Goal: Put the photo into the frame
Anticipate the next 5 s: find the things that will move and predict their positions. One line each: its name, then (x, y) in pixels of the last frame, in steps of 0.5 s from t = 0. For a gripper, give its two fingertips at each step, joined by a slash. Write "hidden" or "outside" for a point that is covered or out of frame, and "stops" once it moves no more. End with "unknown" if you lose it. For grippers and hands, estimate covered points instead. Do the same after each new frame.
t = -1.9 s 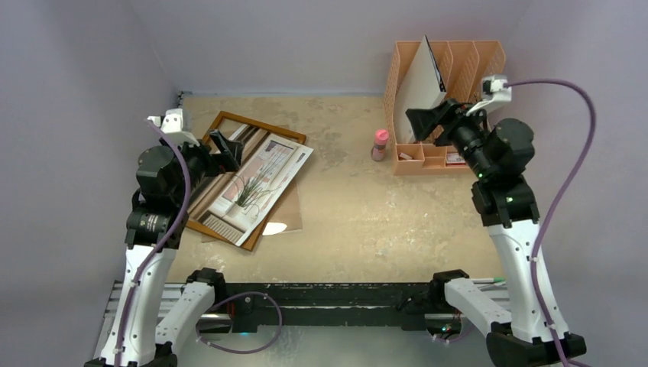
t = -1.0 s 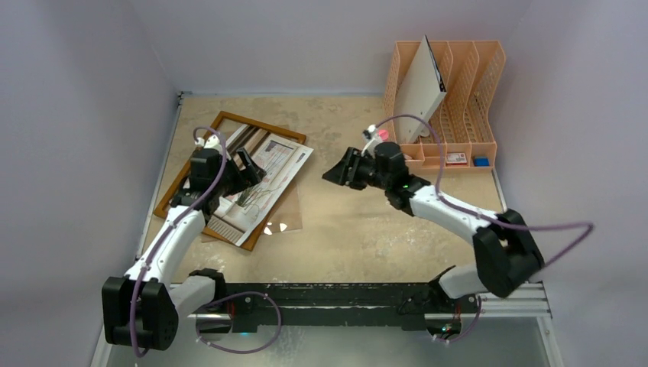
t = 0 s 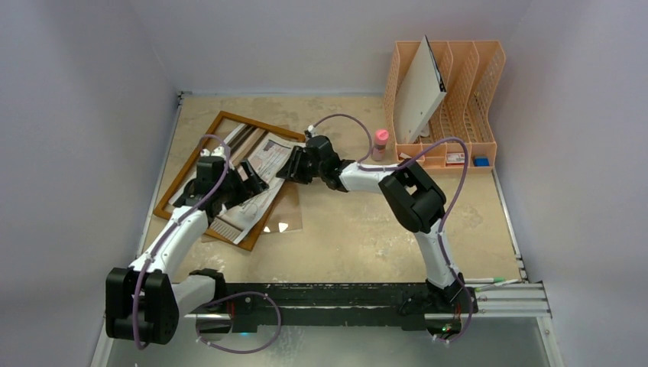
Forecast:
wooden picture frame: (233, 177) (233, 177) (233, 177) (233, 177) (233, 177) (233, 177) (234, 178) (243, 195) (260, 185) (273, 177) (286, 170)
photo print of a plant: (244, 180) (234, 177) (231, 178) (230, 178) (228, 176) (223, 173) (217, 156) (219, 135) (206, 116) (186, 106) (189, 145)
robot's left gripper: (247, 196)/(267, 185) (252, 193)/(275, 185) (248, 186)/(260, 183) (246, 183)/(255, 181) (250, 180)/(253, 180) (249, 165)/(251, 164) (226, 141)/(228, 140) (216, 127)/(218, 126) (214, 126)/(216, 126) (178, 115)/(180, 114) (188, 133)/(190, 132)
robot's right gripper: (277, 175)/(284, 178) (266, 160)/(274, 162) (270, 151)/(277, 154) (286, 154)/(299, 158) (278, 165)/(295, 167) (277, 168)/(295, 169) (282, 169)/(292, 168) (290, 167)/(291, 167) (314, 151)/(317, 151) (322, 147)/(326, 147) (335, 143)/(338, 143)

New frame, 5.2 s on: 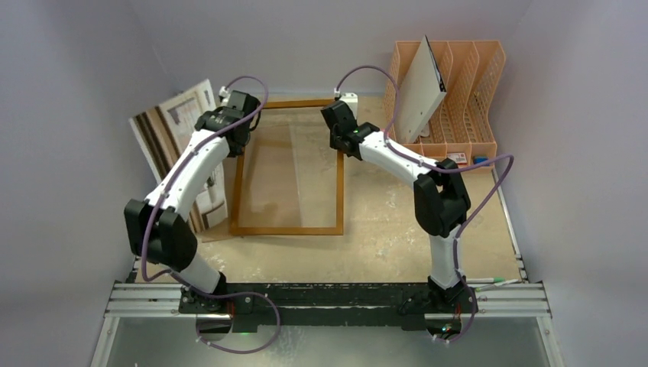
wooden picture frame: (291, 167) (294, 172) (303, 164) (318, 161) (319, 164) (319, 166) (324, 162) (333, 149) (337, 132) (334, 114) (341, 110)
photo print of a plant: (190, 161) (220, 170) (225, 169) (221, 174) (216, 173) stops
robot's left gripper: (218, 153)/(220, 153) (244, 157)/(247, 157) (252, 162)/(261, 162) (274, 156)/(291, 154) (344, 176)/(363, 178) (370, 198)/(388, 202) (376, 196)/(383, 197) (380, 183)/(387, 185) (375, 167)/(382, 169) (361, 155)/(366, 157) (363, 159)/(367, 161)
robot's right gripper: (339, 139)/(343, 139) (343, 144)/(346, 144) (351, 134)/(355, 134) (370, 133)/(374, 133) (372, 137)/(376, 137) (373, 142)/(376, 142) (379, 138)/(383, 138) (379, 120)/(392, 123) (368, 111)/(388, 116) (360, 120)/(369, 117) (355, 122)/(356, 115)

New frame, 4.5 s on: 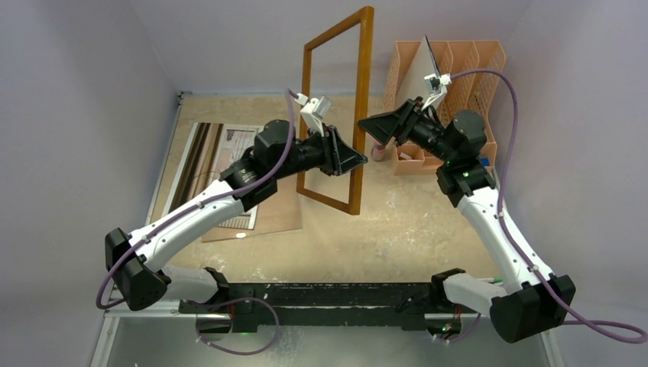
wooden picture frame: (333, 115) (341, 110) (348, 107) (346, 118) (340, 135) (328, 161) (319, 181) (331, 193) (329, 196) stops
robot's left gripper: (361, 155)/(367, 157) (363, 159)/(367, 161) (363, 161)/(367, 162) (312, 141)/(332, 144) (262, 140)/(288, 135) (237, 148)/(264, 140) (232, 153)/(260, 144) (238, 156)/(267, 148) (239, 156)/(268, 149) (244, 157)/(273, 150) (252, 161)/(281, 154)
robot's right gripper: (360, 120)/(370, 117) (355, 122)/(356, 115) (351, 123)/(350, 122) (343, 121)/(343, 122) (316, 126)/(318, 127) (284, 148)/(287, 151) (268, 170)/(273, 172) (273, 190)/(279, 192) (272, 194)/(278, 196) (268, 193)/(280, 197) (272, 180)/(286, 185)

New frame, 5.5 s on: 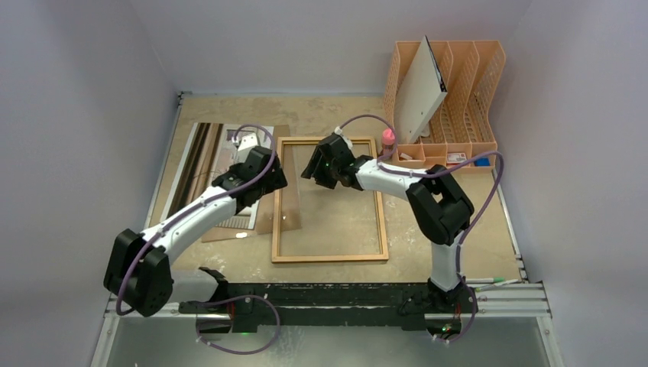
photo print of a plant: (216, 173) (216, 173) (215, 173) (213, 172) (205, 169) (199, 167) stops
clear plastic sheet: (251, 181) (251, 181) (251, 181) (247, 180) (238, 179) (232, 177) stops
brown backing board: (250, 180) (250, 180) (250, 180) (246, 179) (235, 178) (228, 176) stops
robot's left gripper: (255, 186)/(280, 177) (271, 197)/(286, 194) (277, 203)/(281, 202) (275, 198)/(280, 197) (275, 199)/(280, 199) (271, 200)/(276, 200) (274, 197)/(278, 197) (278, 198)/(282, 197) (278, 199)/(287, 198) (259, 176)/(278, 172) (226, 172)/(239, 163)
robot's right gripper: (302, 176)/(315, 182) (296, 184)/(307, 188) (291, 186)/(301, 190) (288, 186)/(294, 188) (277, 185)/(282, 188) (269, 188)/(272, 190) (279, 190)/(289, 195) (297, 196)/(305, 200) (305, 179)/(315, 184) (288, 174)/(299, 177) (269, 188)/(279, 190)

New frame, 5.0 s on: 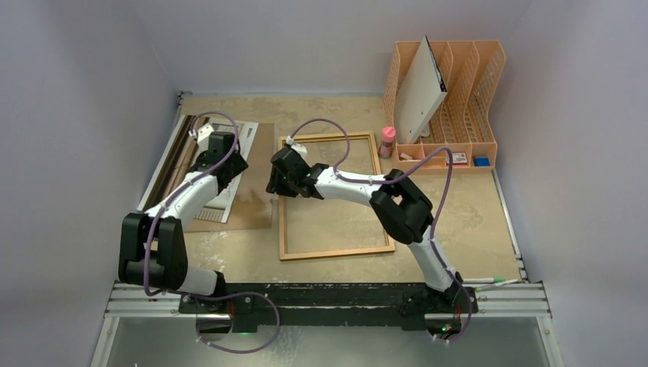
clear plastic sheet: (231, 177) (231, 177) (230, 177) (228, 177) (227, 176) (227, 175) (227, 175) (248, 172) (277, 167) (302, 168) (321, 179)
robot's left gripper: (226, 172)/(239, 164) (230, 175)/(241, 166) (231, 183)/(240, 176) (233, 185)/(240, 179) (232, 184)/(238, 178) (232, 184)/(238, 178) (232, 184)/(238, 178) (229, 173)/(240, 163) (230, 166)/(246, 154) (245, 174)/(261, 163) (255, 189)/(270, 178)
robot's right gripper: (269, 189)/(279, 190) (264, 181)/(276, 184) (262, 180)/(274, 183) (265, 181)/(270, 184) (266, 179)/(268, 180) (266, 178)/(267, 179) (259, 176)/(261, 177) (261, 173)/(261, 173) (298, 154)/(298, 154) (344, 163)/(344, 163) (362, 169)/(362, 169)

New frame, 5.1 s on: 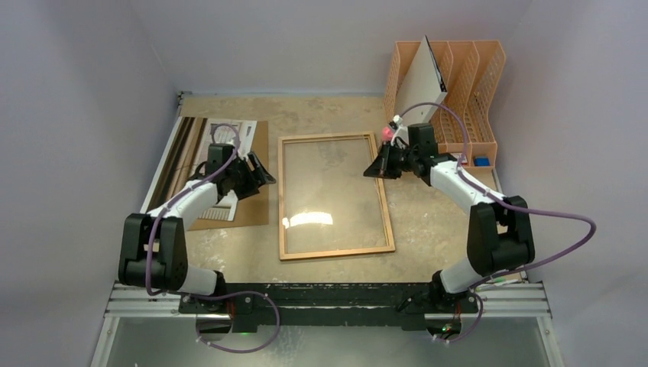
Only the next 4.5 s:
robot's left gripper: (259, 190)/(274, 180) (264, 194)/(278, 186) (263, 193)/(277, 185) (265, 194)/(278, 187) (269, 193)/(280, 187) (274, 190)/(279, 187) (269, 186)/(276, 182) (251, 175)/(263, 168) (257, 183)/(270, 176) (259, 187)/(274, 179)
robot's right gripper: (364, 173)/(364, 173) (369, 181)/(369, 181) (368, 183)/(368, 183) (358, 183)/(366, 185) (360, 185)/(360, 185) (360, 173)/(360, 173) (351, 172)/(351, 172) (348, 176)/(348, 176) (349, 182)/(349, 182) (352, 183)/(352, 183)

